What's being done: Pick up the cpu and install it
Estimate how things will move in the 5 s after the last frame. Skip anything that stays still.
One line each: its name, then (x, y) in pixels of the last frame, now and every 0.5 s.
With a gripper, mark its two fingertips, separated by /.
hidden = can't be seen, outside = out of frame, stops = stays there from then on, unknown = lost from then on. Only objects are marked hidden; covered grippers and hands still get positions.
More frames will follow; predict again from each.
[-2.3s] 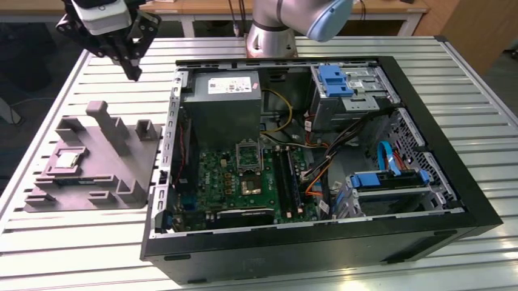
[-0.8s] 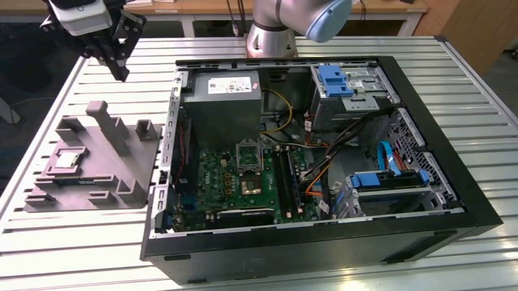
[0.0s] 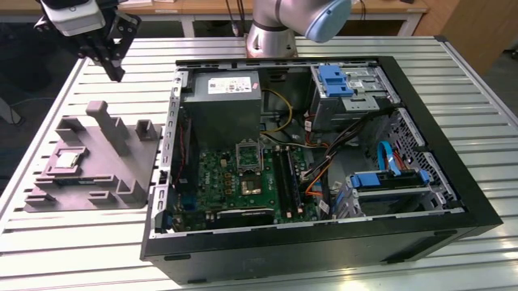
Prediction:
gripper: (120, 84)/(119, 84) (117, 84)/(116, 84) (114, 85)/(113, 85) (111, 85)/(110, 85) (108, 85)/(108, 85) (105, 85)/(105, 85) (101, 86)/(101, 86) (98, 86)/(97, 86) (94, 86)/(94, 86) (91, 86)/(91, 86) (88, 87)/(88, 87)

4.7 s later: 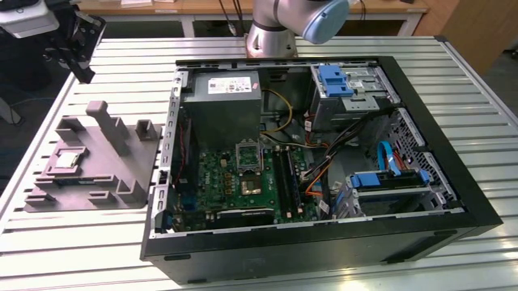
gripper: (90, 87)/(89, 87) (87, 87)/(86, 87) (84, 87)/(83, 87) (81, 87)/(80, 87) (78, 88)/(78, 88) (75, 88)/(75, 88) (72, 88)/(72, 88) (68, 88)/(68, 88) (63, 89)/(63, 89) (57, 89)/(57, 89) (50, 89)/(49, 89)

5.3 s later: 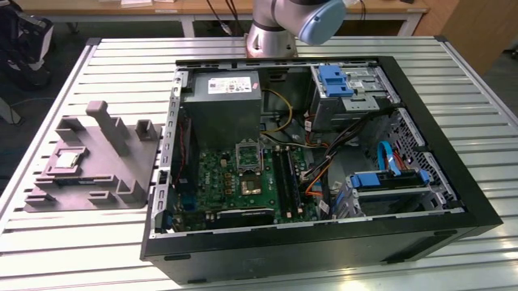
gripper: (45, 89)/(44, 89) (37, 90)/(37, 90) (31, 90)/(30, 90) (24, 90)/(23, 90) (18, 91)/(17, 91) (12, 91)/(11, 91) (7, 91)/(7, 92) (7, 92)/(7, 92) (7, 92)/(7, 92) (7, 92)/(6, 92) (13, 92)/(1, 92)

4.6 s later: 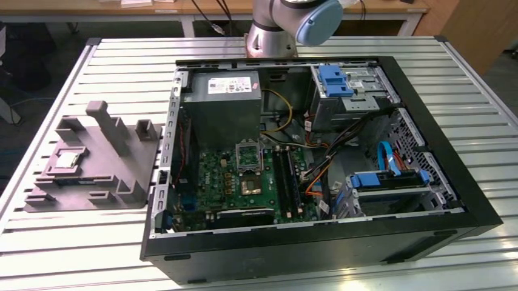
gripper: (9, 92)/(5, 92) (15, 92)/outside (20, 91)/outside (20, 91)/outside (20, 93)/outside (21, 94)/outside (22, 94)/outside (24, 94)/outside stops

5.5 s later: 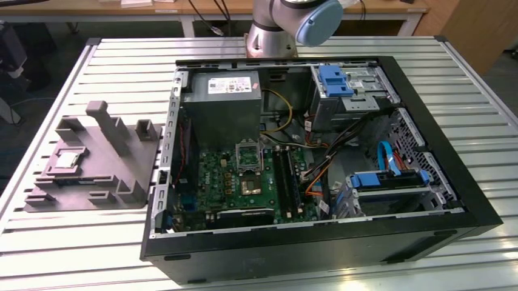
gripper: (27, 97)/outside (28, 98)/outside (28, 98)/outside (29, 99)/outside (30, 100)/outside (31, 102)/outside (34, 106)/(1, 109) (37, 109)/(4, 111) stops

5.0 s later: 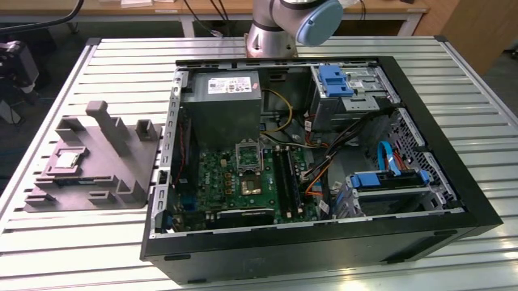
gripper: (38, 110)/(6, 113) (39, 112)/(7, 114) (40, 112)/(7, 115) (40, 113)/(8, 115) (40, 114)/(8, 116) (41, 116)/(9, 118) (45, 119)/(13, 121) (48, 123)/(17, 125) (50, 127)/(20, 130) (53, 132)/(23, 134) (56, 135)/(27, 138)

